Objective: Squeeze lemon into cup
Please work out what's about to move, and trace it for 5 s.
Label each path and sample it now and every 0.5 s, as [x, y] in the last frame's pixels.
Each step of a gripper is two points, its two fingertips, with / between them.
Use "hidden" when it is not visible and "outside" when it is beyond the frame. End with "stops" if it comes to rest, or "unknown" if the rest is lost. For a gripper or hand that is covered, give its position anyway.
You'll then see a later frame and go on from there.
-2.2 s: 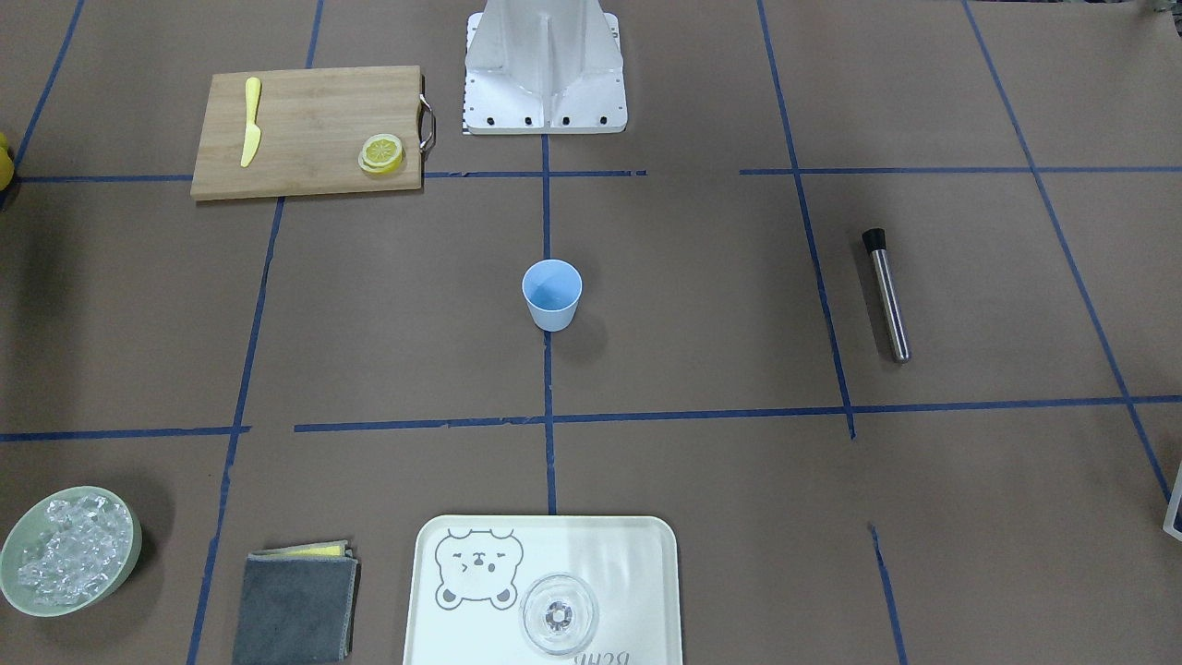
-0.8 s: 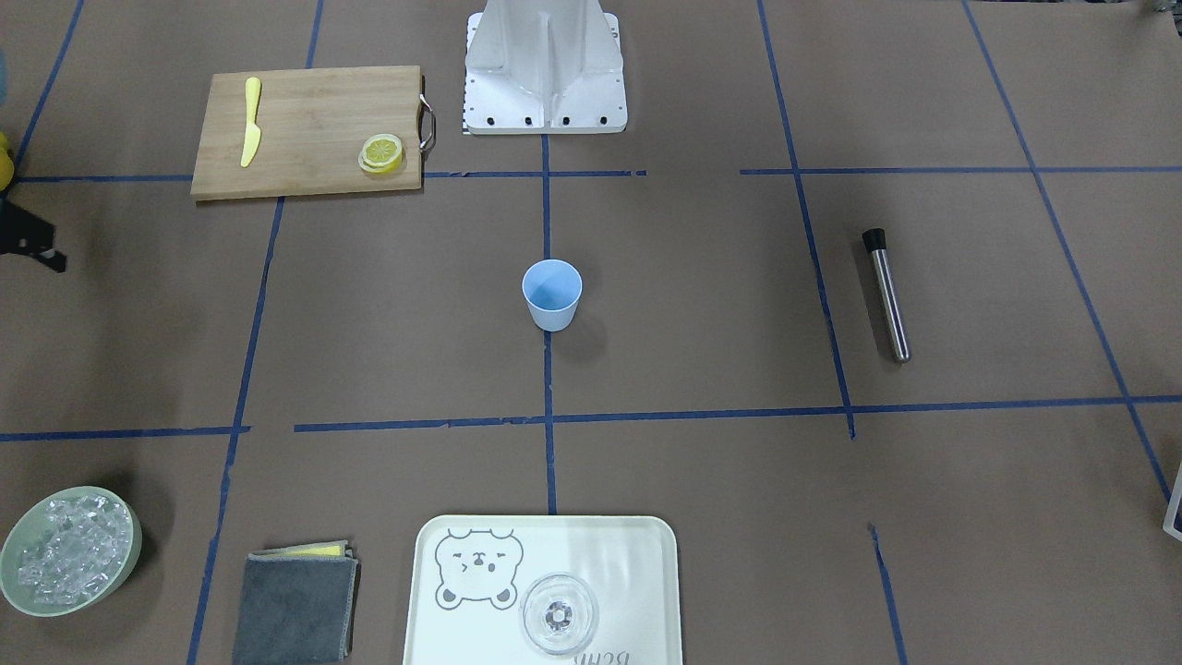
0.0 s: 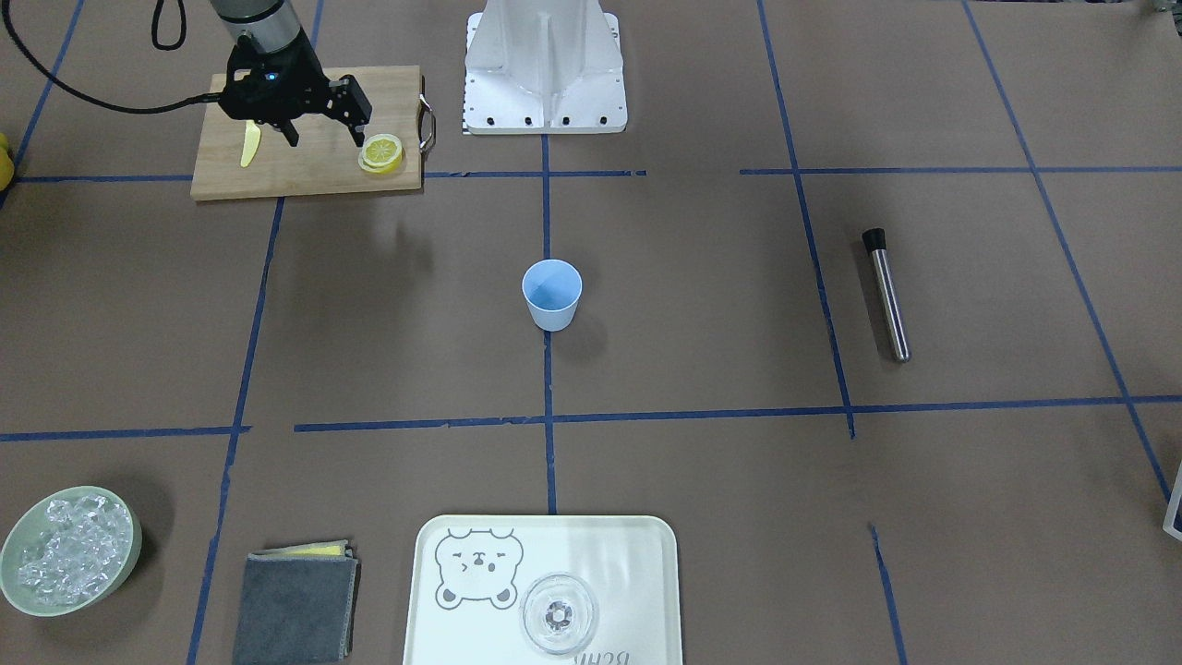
robot's right gripper: [356, 144]/[296, 144] [400, 135]/[344, 131] [408, 144]/[353, 139] [407, 148]/[352, 143] [406, 150]/[353, 145] [404, 153]/[354, 147] [400, 153]/[361, 149] [396, 152]/[362, 149] [386, 154]/[363, 152] [381, 142]/[358, 139] [399, 143]/[376, 141]

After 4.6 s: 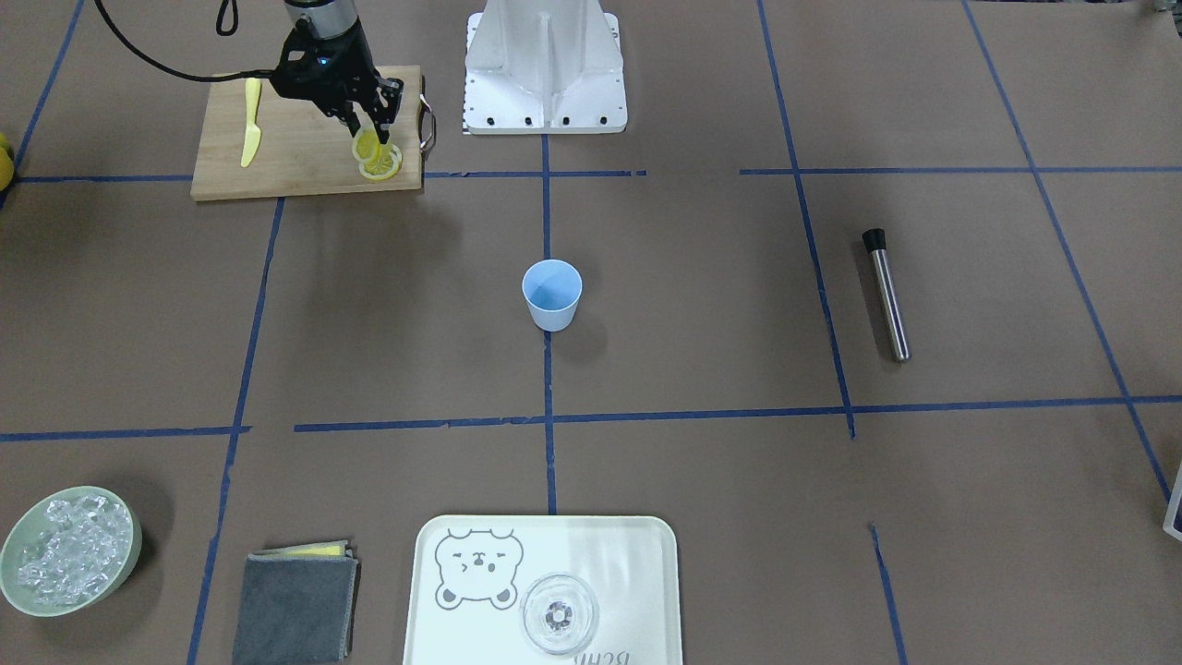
lemon slice: [366, 142] [392, 152] [429, 178] [472, 215] [515, 252] [530, 266] [540, 274] [549, 283] [550, 288] stops
robot's left gripper: outside outside outside outside outside outside outside outside outside outside/[1180, 251] [1037, 287]/[973, 273]
robot's right gripper: [382, 140]/[359, 138] [402, 145]/[381, 143] [446, 167]/[426, 164] [488, 208]/[467, 204] [535, 254]/[514, 249] [565, 284]/[540, 277] [566, 283]/[539, 277] [568, 280]/[532, 271] [577, 278]/[520, 264] [499, 253]/[435, 240] [376, 249]/[306, 242]

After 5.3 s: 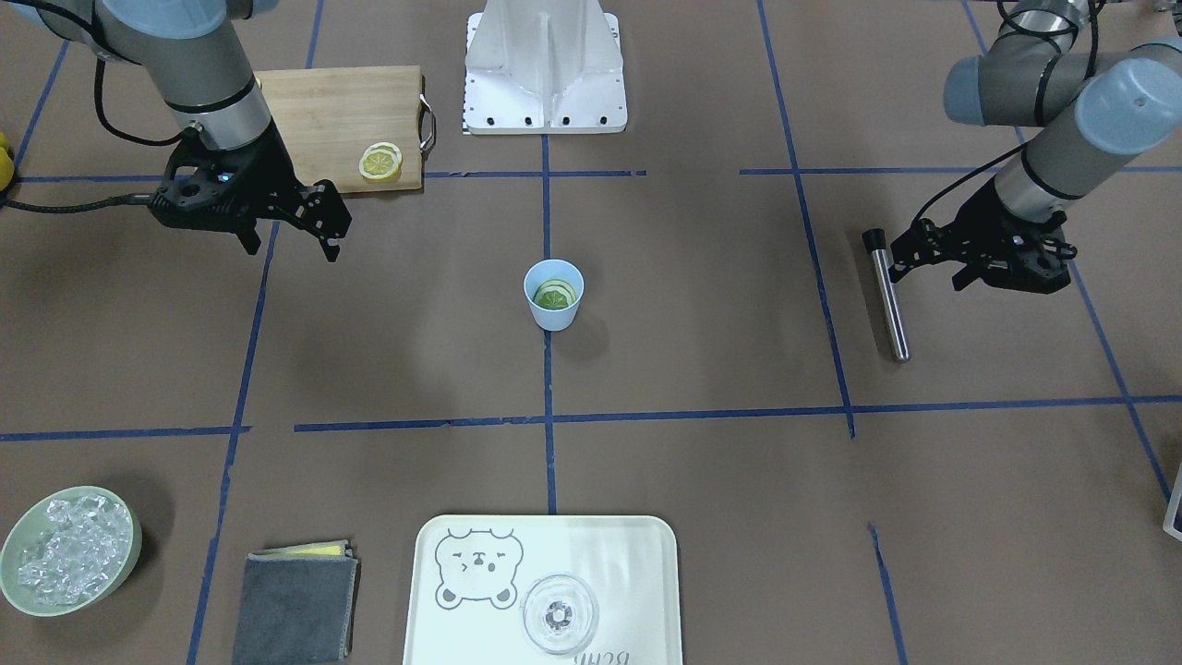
steel muddler with black tip: [886, 294] [886, 294] [885, 294] [881, 294] [868, 290] [851, 285] [750, 279] [648, 273] [595, 267] [587, 266] [573, 272]
robot's left gripper: [954, 289]/[894, 280] [936, 307]/[879, 303] [925, 324]/[872, 322] [899, 321]/[864, 319] [884, 319]/[866, 317] [821, 318]/[799, 312] [699, 307]/[675, 297] [626, 304]/[602, 292] [598, 279]/[573, 269] [584, 287]/[560, 279] [560, 283]/[537, 274]
robot's right gripper: [333, 256]/[260, 250] [308, 259]/[234, 255] [313, 256]/[240, 253] [313, 256]/[240, 253] [312, 256]/[239, 253] [312, 254]/[239, 251] [306, 259]/[232, 255] [266, 270]/[191, 264] [203, 273]/[122, 268] [190, 270]/[110, 266] [189, 269]/[110, 265]

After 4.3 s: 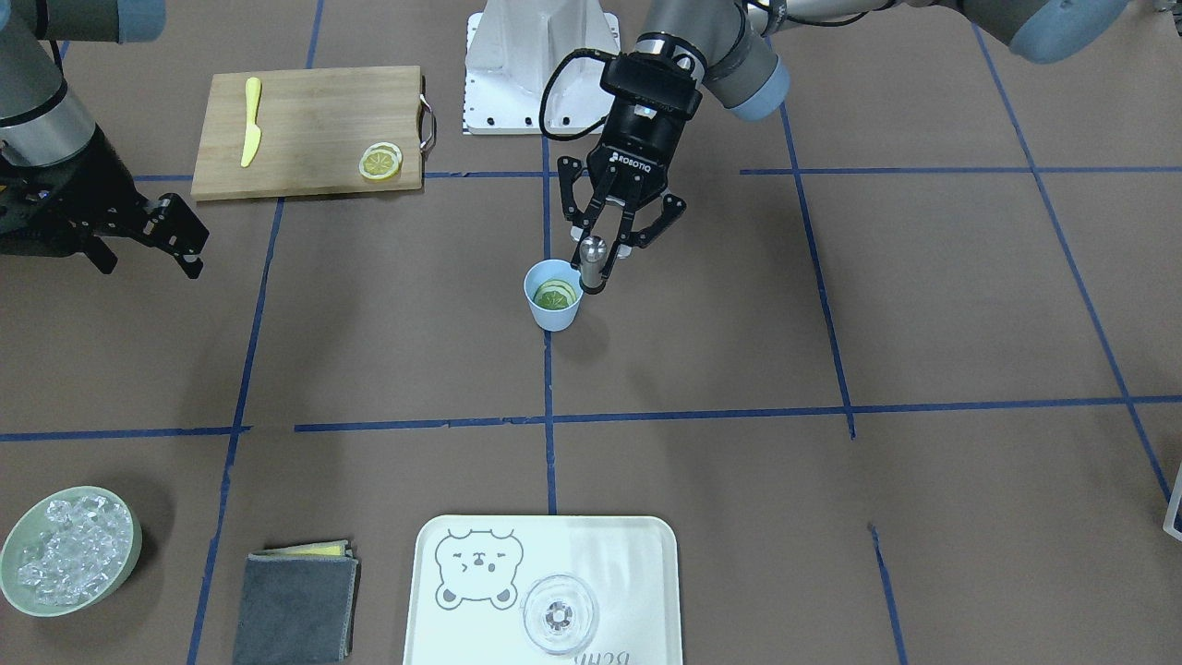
steel muddler with black tip: [593, 264] [578, 270] [564, 276] [549, 282] [549, 284] [543, 263] [536, 237] [576, 234] [713, 279] [850, 323] [909, 339]
robot's left gripper: [595, 287]/[571, 279] [566, 284]/[543, 275] [554, 283]/[531, 274] [554, 296]/[532, 288] [553, 298]/[532, 290] [552, 298]/[531, 289] [539, 273]/[517, 264] [552, 224]/[528, 213] [717, 293]/[692, 286] [893, 359]/[867, 353] [958, 357]/[935, 352]

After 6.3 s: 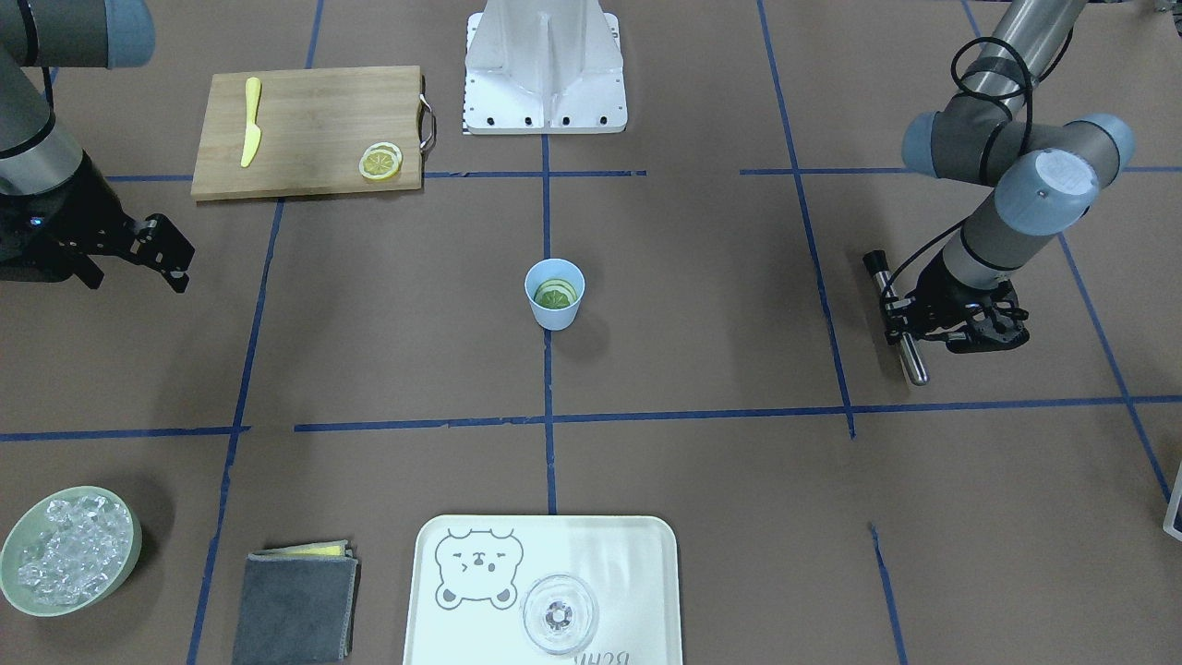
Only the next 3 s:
robot's left gripper: [907, 342]/[889, 343] [907, 342]/[888, 342] [934, 334]/[873, 334] [1098, 330]/[1019, 321] outside outside outside
robot's right gripper: [182, 286]/[102, 283] [182, 286]/[102, 282] [183, 285]/[103, 282] [105, 287]/[19, 288] outside outside outside

